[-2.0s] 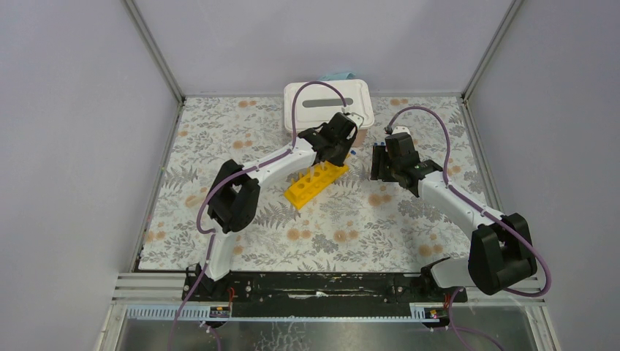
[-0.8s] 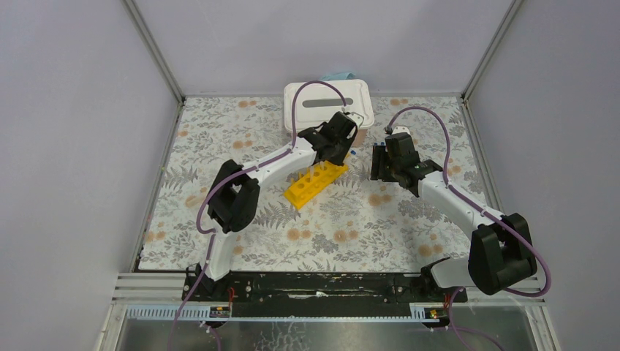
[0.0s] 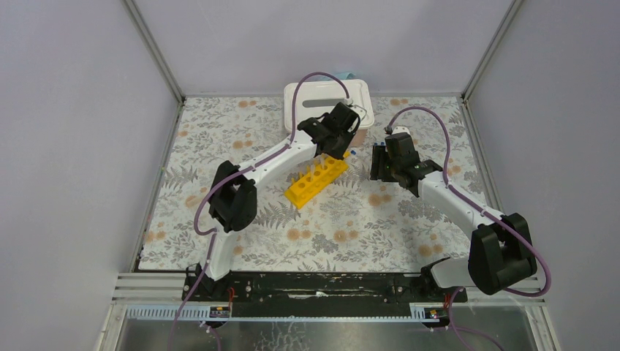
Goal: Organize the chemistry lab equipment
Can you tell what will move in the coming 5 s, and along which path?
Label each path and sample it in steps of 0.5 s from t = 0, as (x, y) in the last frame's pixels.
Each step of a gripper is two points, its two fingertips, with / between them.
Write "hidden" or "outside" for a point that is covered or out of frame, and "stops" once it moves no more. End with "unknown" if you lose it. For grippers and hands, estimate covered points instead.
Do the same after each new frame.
robot's right gripper: (372, 172)/(388, 173) (370, 169)/(386, 170) (370, 169)/(386, 170) (369, 170)/(385, 170) (369, 170)/(385, 171) (367, 171)/(383, 171) (366, 170)/(382, 171) (352, 157)/(366, 155) (343, 162)/(353, 156) (332, 158)/(342, 151) (335, 156)/(343, 150)

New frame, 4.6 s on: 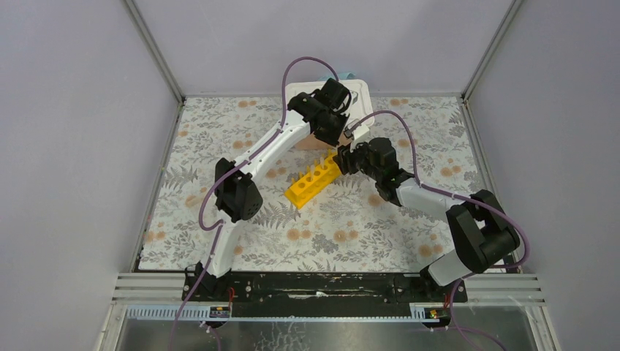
robot's left gripper: (332, 143)/(332, 143) (332, 143)/(332, 143) (332, 143)/(332, 143) (330, 143)/(332, 144) (326, 143)/(335, 146) (324, 143)/(334, 147) (321, 135)/(335, 140) (317, 124)/(333, 128) (285, 130)/(305, 131) (266, 156)/(286, 154) (259, 168)/(279, 166)
robot's right gripper: (333, 157)/(343, 150) (334, 156)/(343, 150) (334, 153)/(341, 148) (334, 150)/(337, 148) (335, 152)/(337, 150) (335, 154)/(338, 151) (334, 149)/(340, 145) (339, 151)/(347, 145) (353, 156)/(362, 153) (350, 183)/(358, 186) (337, 176)/(342, 180)

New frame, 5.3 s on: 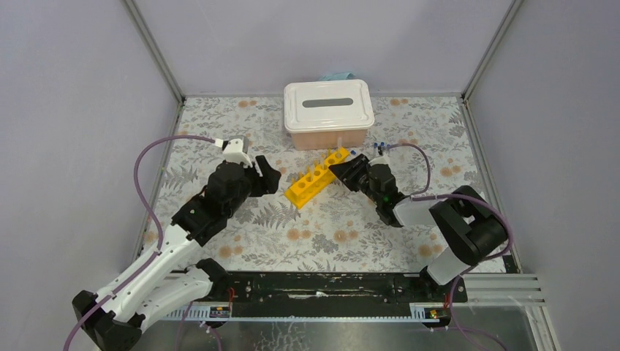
robot's left gripper: (261, 174)/(280, 173) (264, 173)/(283, 173) (265, 171)/(284, 172) (266, 171)/(285, 172) (267, 171)/(287, 172) (268, 171)/(288, 173) (269, 172)/(289, 173) stops

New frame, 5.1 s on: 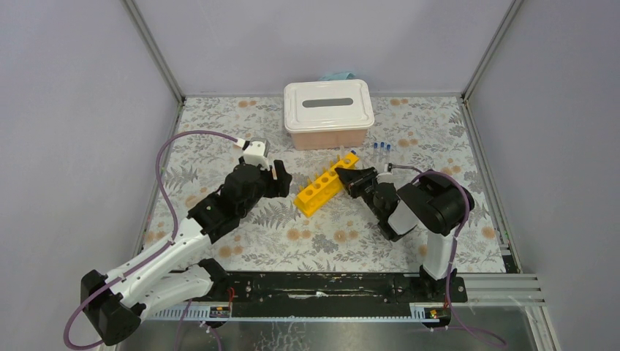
yellow test tube rack: (326, 184) (340, 181) (354, 177) (374, 172) (398, 165) (415, 158) (427, 140) (427, 122) (424, 119) (422, 120) (419, 123)
robot's left gripper: (271, 173)/(292, 176) (272, 174)/(293, 177) (273, 173)/(294, 176) (275, 173)/(295, 177) (276, 173)/(297, 177) (277, 171)/(298, 176) (281, 169)/(302, 175) (285, 166)/(306, 172) stops
robot's right gripper: (337, 168)/(337, 169) (345, 165)/(345, 166) (365, 162)/(365, 163) (390, 158)/(389, 159) (415, 155)/(415, 156) (434, 150)/(434, 152) (444, 130)/(444, 131) (444, 113)/(443, 114) (441, 109)/(440, 110) (436, 110)/(435, 111) (432, 113)/(432, 114)

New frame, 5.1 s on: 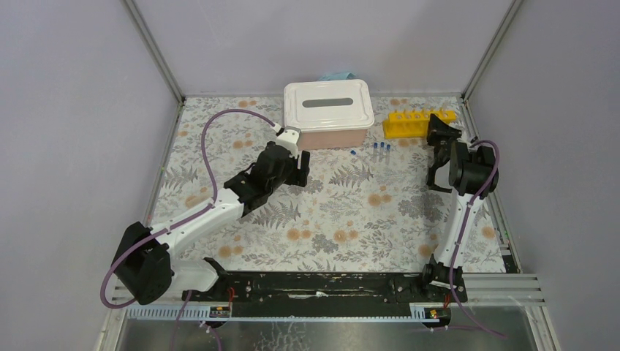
robot's left gripper: (287, 163)/(308, 169) (287, 163)/(308, 168) (287, 162)/(307, 168) (285, 159)/(306, 165) (277, 165)/(299, 169) (251, 187)/(277, 182) (222, 195)/(246, 182) (217, 210)/(238, 196) (215, 218)/(234, 203) (216, 213)/(235, 199) (218, 212)/(236, 197)
robot's right gripper: (432, 114)/(432, 115) (432, 117)/(430, 120) (432, 118)/(429, 124) (433, 120)/(430, 127) (425, 129)/(423, 136) (376, 145)/(381, 151) (318, 169)/(326, 169) (324, 176)/(332, 176) stops

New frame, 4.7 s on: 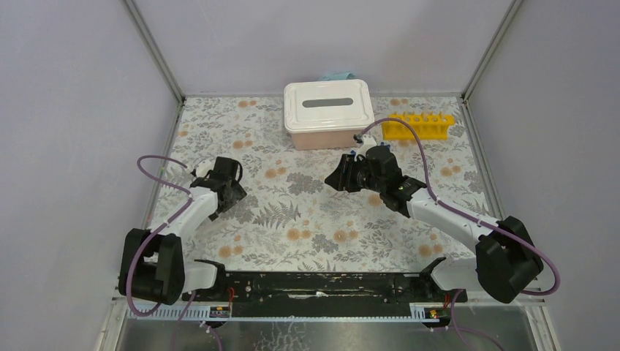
robot's left gripper: (217, 212)/(236, 197) (218, 212)/(237, 198) (228, 208)/(247, 197) (259, 200)/(278, 196) (298, 200)/(313, 207) (312, 199)/(323, 210) (319, 198)/(327, 210) (320, 197)/(330, 211) (318, 196)/(330, 211) (312, 191)/(327, 206) (312, 187)/(328, 201)
robot's right gripper: (326, 180)/(334, 179) (326, 181)/(334, 181) (327, 184)/(335, 183) (331, 183)/(339, 182) (354, 172)/(361, 174) (360, 172)/(367, 174) (363, 159)/(374, 157) (357, 161)/(369, 156) stops

